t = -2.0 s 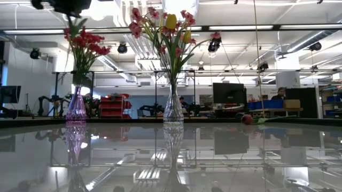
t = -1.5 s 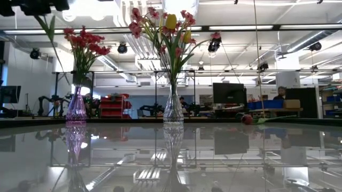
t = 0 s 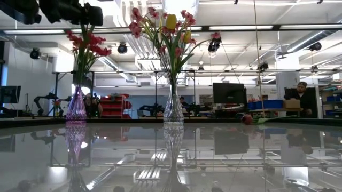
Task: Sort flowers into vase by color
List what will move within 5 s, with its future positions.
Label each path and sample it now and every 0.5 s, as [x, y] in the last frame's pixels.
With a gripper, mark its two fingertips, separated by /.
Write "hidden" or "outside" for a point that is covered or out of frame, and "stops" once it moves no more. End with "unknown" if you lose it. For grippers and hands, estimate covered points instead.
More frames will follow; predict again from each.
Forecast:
dark red tulip: [83, 43] [81, 50] [78, 57] [75, 62] stops
dark red tulip: [260, 119] [260, 119] [260, 119] [260, 119] [260, 119] [260, 119] [260, 119] [262, 119] [259, 99] [230, 64] [185, 29]
robot's left gripper: [90, 18]/[90, 18] [87, 36]/[87, 36] [88, 60]/[91, 60] [75, 56]/[87, 57] [68, 53]/[79, 51] [57, 36]/[68, 31] outside outside outside outside outside
robot's right gripper: outside outside outside outside [257, 32]/[255, 36] [261, 63]/[260, 67] [271, 107]/[265, 106] [270, 123]/[267, 123] [270, 104]/[270, 104] [249, 51]/[249, 51] outside

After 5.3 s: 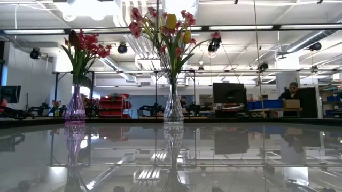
dark red tulip: [158, 8] [157, 12] [140, 14] [111, 15] [88, 26] [90, 29] [90, 33] [89, 36] [90, 41] [84, 46] [79, 52]
robot's left gripper: outside outside outside outside [90, 28]/[90, 28] [94, 36]/[94, 36] [90, 34]/[90, 34] [90, 34]/[90, 34] [91, 41]/[91, 41] [79, 45]/[79, 45] [78, 57]/[78, 57]

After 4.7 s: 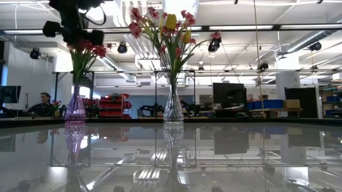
dark red tulip: [77, 65] [78, 68] [77, 69] [79, 66] [80, 63] [81, 61] [82, 60] [84, 62] [88, 63] [95, 63] [101, 64]
dark red tulip: [81, 48] [78, 55] [78, 57] [83, 57] [89, 58] [92, 57] [93, 56] [95, 60] [96, 61] [100, 62] [105, 63]
purple glass vase: [75, 108] [75, 108] [73, 108] [77, 108] [80, 108] [82, 108] [84, 108] [85, 108] [86, 108] [91, 108] [95, 108]
bunch of small red flowers: [85, 58] [82, 60] [79, 60] [84, 59] [89, 58] [92, 57] [95, 56] [96, 57] [95, 57] [95, 55] [95, 52]
robot's left gripper: [80, 49]/[80, 49] [78, 61]/[78, 61] [76, 64]/[82, 64] [75, 54]/[87, 53] [82, 54]/[94, 53] [87, 52]/[88, 52] [87, 43]/[87, 43] [87, 52]/[91, 51] [87, 56]/[91, 54] [92, 49]/[93, 49] [91, 53]/[96, 50]

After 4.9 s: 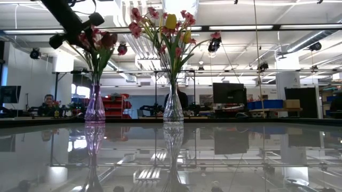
robot's left gripper: [91, 52]/[94, 51] [92, 43]/[102, 34] outside outside [91, 12]/[89, 10] [83, 34]/[80, 32] [64, 20]/[61, 18] [61, 31]/[57, 29] [63, 34]/[59, 33] [63, 38]/[60, 36] [63, 41]/[60, 39]
robot's right gripper: outside outside outside outside [252, 4]/[252, 4] [270, 16]/[269, 16] [277, 41]/[277, 41] [277, 56]/[277, 56] [277, 61]/[277, 61] stops

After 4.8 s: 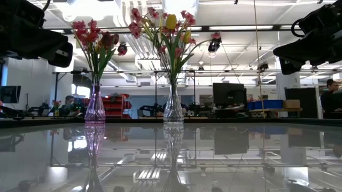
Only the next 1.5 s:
robot's left gripper: [63, 40]/[60, 38] [64, 43]/[60, 41] [64, 45]/[60, 44] [64, 48]/[61, 46]

